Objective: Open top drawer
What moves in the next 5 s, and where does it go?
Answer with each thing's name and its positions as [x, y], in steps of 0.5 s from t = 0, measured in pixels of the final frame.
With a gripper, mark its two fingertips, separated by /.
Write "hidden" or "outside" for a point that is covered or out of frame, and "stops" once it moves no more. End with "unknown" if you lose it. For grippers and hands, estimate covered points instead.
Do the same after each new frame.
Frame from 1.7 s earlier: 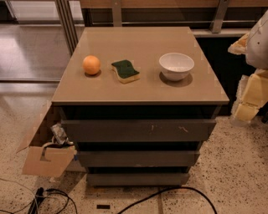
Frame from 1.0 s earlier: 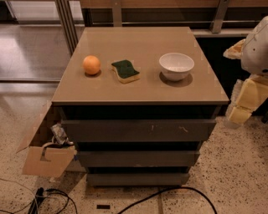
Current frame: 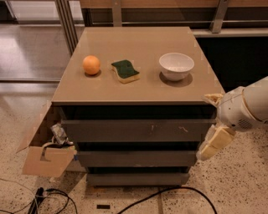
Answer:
robot gripper: [203, 98]/[199, 158] [197, 102]/[193, 162] [185, 110]/[180, 168] [174, 115]/[168, 172] [167, 114]/[160, 167] [161, 111]/[155, 162] [156, 112]/[151, 162] [153, 113]/[148, 161] [153, 114]/[146, 156] [152, 117]/[146, 142] [151, 121]/[147, 139]

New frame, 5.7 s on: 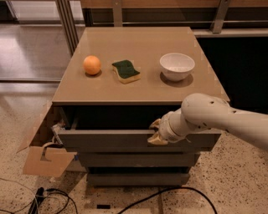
grey drawer: [139, 132] [139, 133] [139, 135] [139, 135] [139, 135] [139, 135] [139, 135] [140, 139] [140, 141] stops
robot gripper: [149, 127]/[148, 141] [149, 129]/[148, 142] [149, 132]/[148, 145] [150, 132]/[148, 145] [152, 126]/[149, 155] [155, 120]/[151, 164] [151, 128]/[148, 154] [154, 141]/[152, 155] [155, 147]/[154, 158] [156, 150]/[154, 160] [157, 145]/[155, 167]

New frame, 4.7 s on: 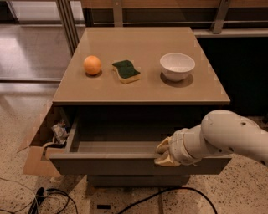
robot gripper: [156, 151]/[155, 161] [157, 141]/[155, 170] [159, 136]/[156, 178] [162, 132]/[159, 187] [159, 140]/[156, 178] [161, 151]/[159, 169] [170, 168]/[170, 173] [166, 161]/[166, 172] [163, 155]/[161, 171] [162, 145]/[159, 176] [165, 128]/[162, 194]

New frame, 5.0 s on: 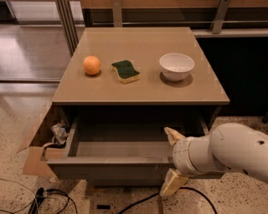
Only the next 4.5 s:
robot gripper: [165, 128]/[162, 194] [167, 131]/[164, 195] [165, 132]/[162, 195] [164, 137]/[161, 190] [161, 150]/[157, 173] [161, 157]/[159, 169] [164, 160]/[162, 172] [163, 161]/[162, 173] [163, 161]/[162, 173] [166, 153]/[162, 183]

